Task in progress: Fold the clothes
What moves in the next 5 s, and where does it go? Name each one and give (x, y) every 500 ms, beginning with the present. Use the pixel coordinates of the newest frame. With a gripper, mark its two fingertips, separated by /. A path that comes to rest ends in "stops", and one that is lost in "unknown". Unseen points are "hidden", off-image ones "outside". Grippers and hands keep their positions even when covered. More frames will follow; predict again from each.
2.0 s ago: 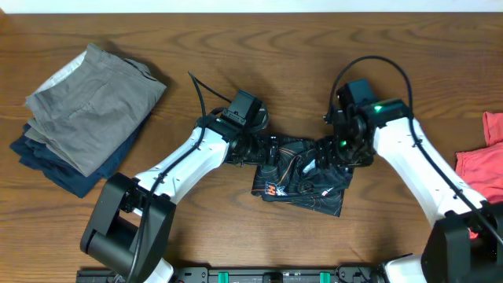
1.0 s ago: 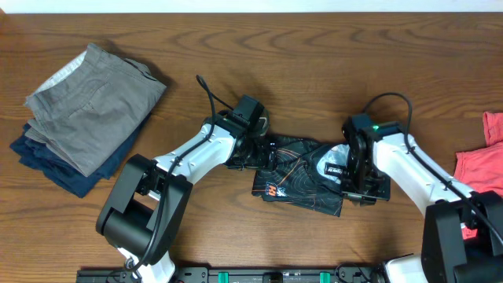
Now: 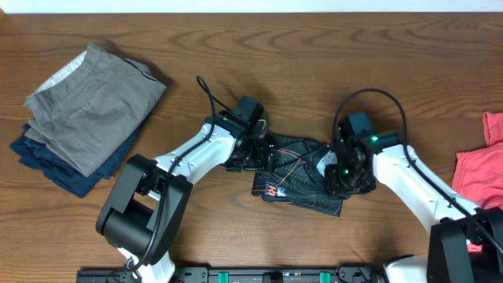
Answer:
black patterned shirt: (302, 175) (303, 174) (307, 175) (307, 175) (307, 175) (301, 176) (295, 178) (290, 180) (284, 179) (282, 179) (284, 175)
robot's left gripper: (250, 167)/(277, 169) (249, 168)/(276, 170) (245, 171)/(272, 173) (250, 121)/(280, 124) (264, 139)/(289, 141) (278, 148)/(279, 149) (251, 181)/(253, 180) (237, 171)/(243, 168) (233, 134)/(258, 127) (252, 142)/(267, 143) (248, 185)/(254, 184)
robot's right gripper: (326, 191)/(343, 190) (341, 207)/(341, 207) (344, 208)/(352, 210) (340, 175)/(354, 178) (324, 193)/(336, 195) (328, 196)/(337, 197) (331, 160)/(341, 161) (336, 183)/(346, 184) (325, 197)/(333, 197) (321, 196)/(326, 197) (321, 162)/(327, 163)

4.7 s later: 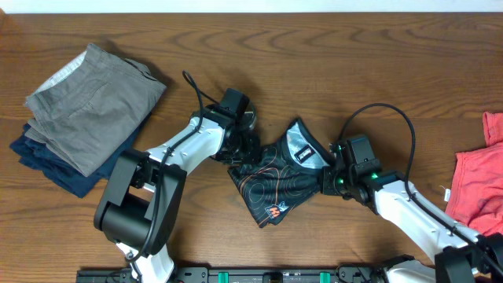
black patterned shirt: (281, 175) (286, 176) (287, 176) (287, 176) (287, 178) (253, 145) (186, 106) (128, 92) (111, 98) (102, 102) (101, 101)
robot's left gripper: (246, 160)/(261, 160) (254, 188)/(261, 185) (238, 143)/(266, 140) (263, 140)/(285, 140) (286, 153)/(287, 153) (258, 120)/(259, 120) (167, 73)/(168, 73) (91, 67)/(92, 67) (41, 91)/(58, 77) (33, 63)/(61, 40) (179, 96)/(211, 91)
robot's right gripper: (319, 180)/(325, 181) (327, 160)/(337, 161) (325, 166)/(347, 168) (325, 167)/(347, 168) (326, 168)/(348, 169) (327, 168)/(348, 170) (328, 168)/(349, 170) (329, 168)/(349, 170) (329, 170)/(350, 171) (327, 170)/(353, 172) (311, 164)/(343, 165)

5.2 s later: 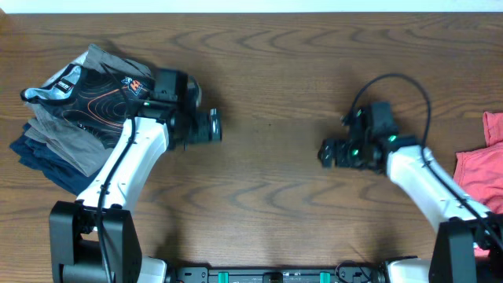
robot's left gripper: (186, 140)/(221, 137) (167, 183)/(206, 179) (127, 180)/(178, 189) (115, 194)/(168, 203) (115, 194)/(168, 203) (115, 194)/(168, 203) (116, 194)/(169, 203) (116, 194)/(169, 203) (116, 194)/(169, 203) (116, 194)/(169, 203) (112, 197)/(163, 198)
robot's right gripper: (320, 153)/(353, 156) (342, 162)/(379, 170) (371, 168)/(415, 173) (371, 179)/(412, 186) (371, 179)/(411, 186) (372, 177)/(415, 181) (357, 164)/(401, 155) (346, 166)/(388, 152) stops

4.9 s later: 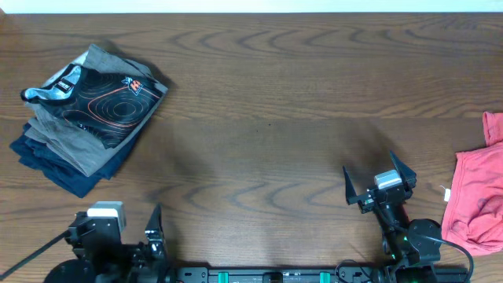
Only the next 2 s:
robot's left gripper: (109, 202)/(161, 204) (133, 171)/(177, 172) (138, 159)/(180, 159) stops

